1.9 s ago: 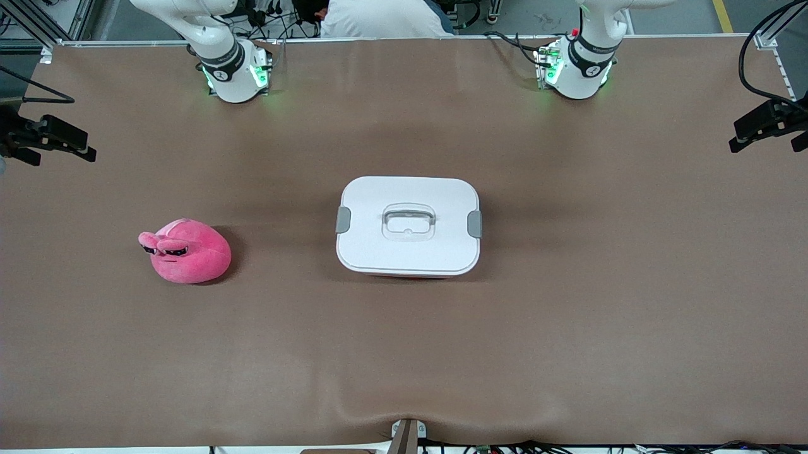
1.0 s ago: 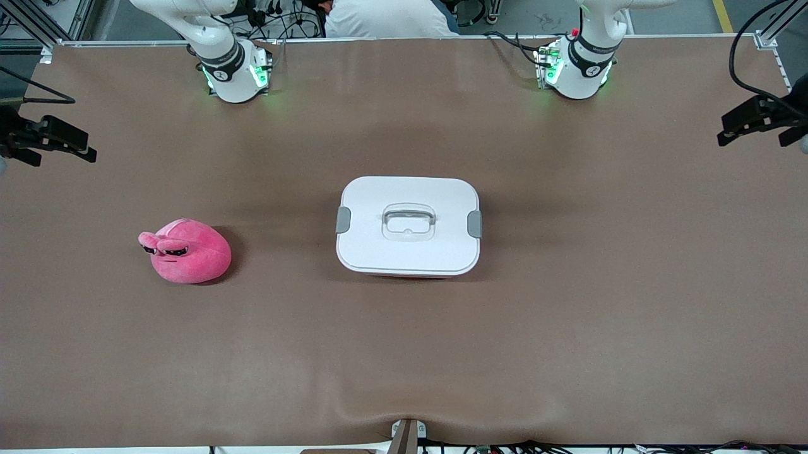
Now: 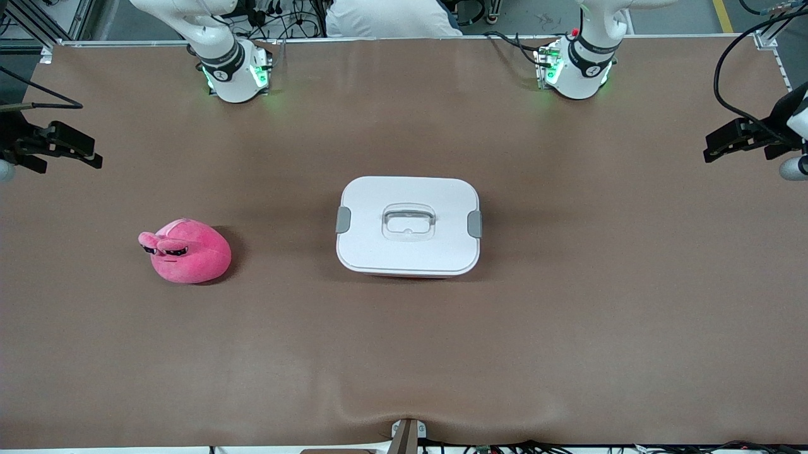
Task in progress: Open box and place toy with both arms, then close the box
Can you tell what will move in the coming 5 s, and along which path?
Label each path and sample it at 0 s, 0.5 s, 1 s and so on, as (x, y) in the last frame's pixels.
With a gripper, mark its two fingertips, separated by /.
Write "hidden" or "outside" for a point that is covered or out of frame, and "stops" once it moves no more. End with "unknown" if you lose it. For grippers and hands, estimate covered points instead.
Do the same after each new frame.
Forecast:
robot's left gripper: (707, 158)/(763, 156) (694, 178)/(740, 163) (670, 183)/(708, 156) (642, 194)/(672, 159) (607, 210)/(630, 172) (566, 218)/(582, 177) (535, 225)/(547, 182) (492, 229)/(499, 187) (460, 229)/(462, 189) (436, 228)/(434, 189) (416, 223)/(417, 186)
robot's right gripper: (47, 168)/(99, 163) (47, 162)/(99, 158) (53, 156)/(103, 151) (92, 158)/(139, 149) (156, 171)/(199, 155) (176, 179)/(216, 159) (188, 193)/(223, 170) (194, 199)/(229, 176) (197, 203)/(230, 178) (201, 206)/(230, 178) (205, 209)/(231, 179)

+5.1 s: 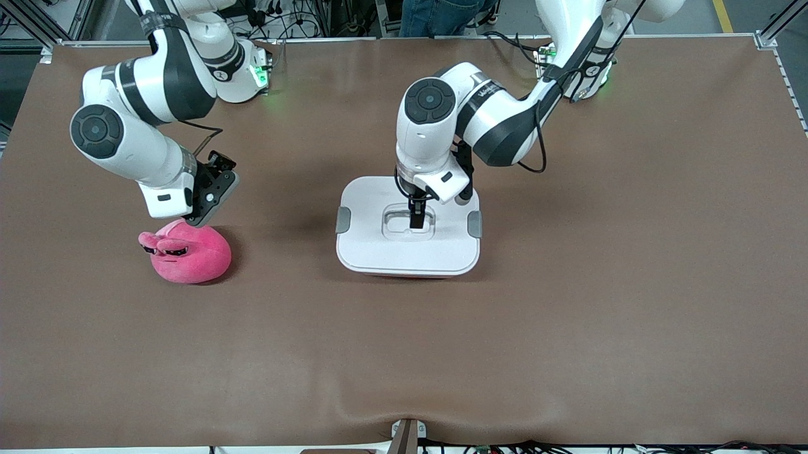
pink plush toy: (187, 251) (187, 251) (187, 251) (187, 251) (188, 251) (191, 253) (193, 254) (200, 254) (218, 247) (225, 241) (227, 234)
robot's left gripper: (414, 222)/(414, 186) (411, 224)/(411, 189) (405, 226)/(404, 193) (405, 227)/(404, 198) (408, 228)/(407, 204) (409, 227)/(408, 209) (409, 222)/(409, 214) stops
robot's right gripper: (205, 210)/(231, 179) (210, 216)/(232, 183) (211, 222)/(227, 188) (182, 243)/(191, 207) (174, 261)/(180, 226) (176, 259)/(179, 237) (174, 253)/(175, 248) (183, 250)/(184, 244) (200, 243)/(202, 237) (206, 236)/(208, 230) (208, 228)/(211, 223)

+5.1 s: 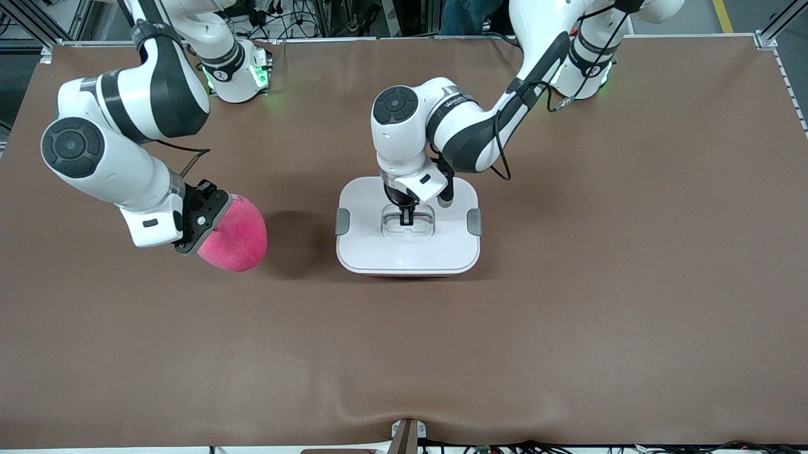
pink plush toy: (229, 232) (227, 224) (226, 217) (229, 216) (248, 207) (274, 197) (297, 187) (319, 177) (345, 178) (375, 199) (383, 212)
white box lid with grey handle: (408, 224) (416, 226) (435, 232) (494, 253) (531, 265) (569, 271) (582, 272) stops
robot's left gripper: (408, 220)/(408, 217) (406, 215)/(406, 213) (431, 225)/(431, 222) (500, 249)/(499, 245) (533, 259)/(533, 256) (575, 267)/(575, 264) (588, 268)/(588, 265) stops
robot's right gripper: (207, 225)/(211, 220) (205, 217)/(209, 212) (205, 212)/(210, 207) (208, 211)/(213, 206) (229, 202)/(234, 197) (255, 189)/(260, 185) (283, 177)/(289, 173) (301, 167)/(307, 164) (329, 158)/(335, 155) (363, 181)/(369, 179) (382, 200)/(388, 199)

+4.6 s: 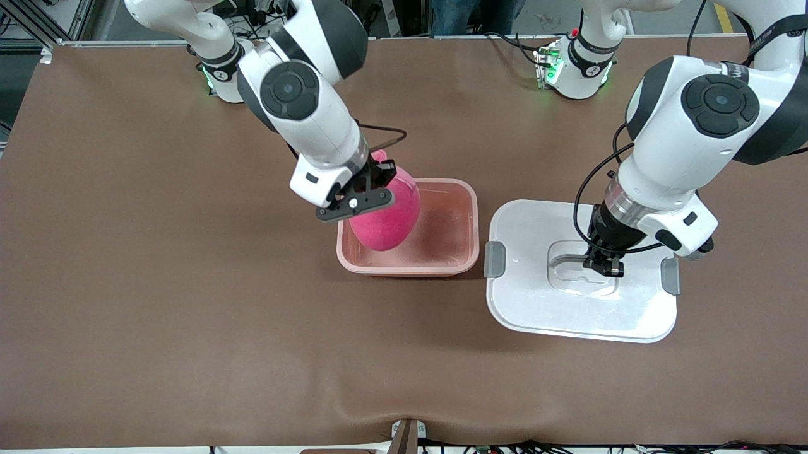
pink plush toy: (384, 206) (383, 215) (382, 224) (383, 231) (393, 231) (403, 231) (404, 231) (397, 231) (389, 231) stops
white box lid with grey handle: (582, 270) (585, 270) (588, 270) (591, 270) (591, 270) (591, 270) (590, 269) (589, 268) (588, 268) (559, 259) (524, 249)
robot's left gripper: (588, 266)/(587, 263) (593, 265)/(593, 262) (599, 266)/(599, 263) (598, 266)/(598, 262) (598, 265)/(597, 262) (597, 265)/(597, 262) (597, 265)/(597, 262) (597, 264)/(597, 261) (595, 263)/(595, 260) (591, 262)/(590, 259) (548, 250)/(548, 246)
robot's right gripper: (370, 193)/(376, 191) (382, 203)/(387, 202) (374, 218)/(380, 216) (370, 224)/(375, 223) (390, 228)/(395, 227) (425, 225)/(430, 224) (430, 230)/(439, 227) (418, 237)/(448, 225) (396, 239)/(432, 226) (321, 227)/(362, 211) (216, 188)/(263, 175)

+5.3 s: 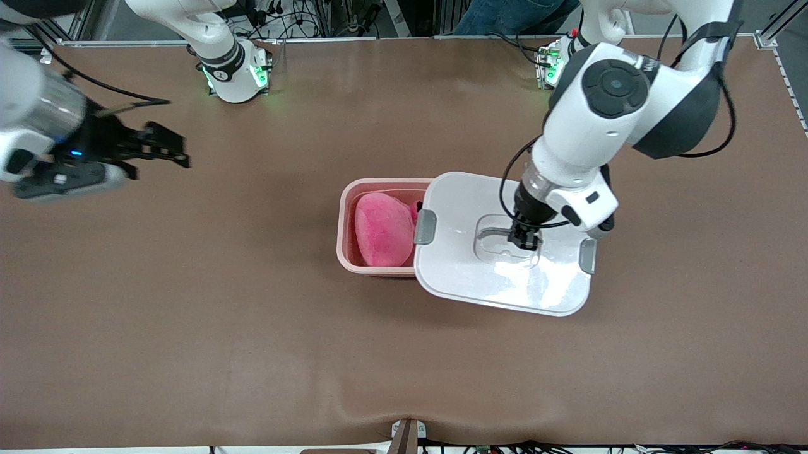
white box lid with grey handle: (505, 243) (475, 241) (446, 238) (433, 236) (421, 235) (414, 233) (409, 230) (410, 231) (409, 228) stops
robot's left gripper: (513, 240)/(513, 237) (479, 240)/(479, 237) (447, 234)/(447, 232) (432, 230)/(432, 228) (421, 228)/(421, 225) (413, 227)/(413, 224) (408, 223)/(408, 221) (410, 224)/(410, 221) (408, 221)/(407, 219) stops
robot's right gripper: (144, 175)/(192, 164) (44, 149)/(98, 142) (50, 155)/(102, 149) (35, 141)/(87, 138) stops

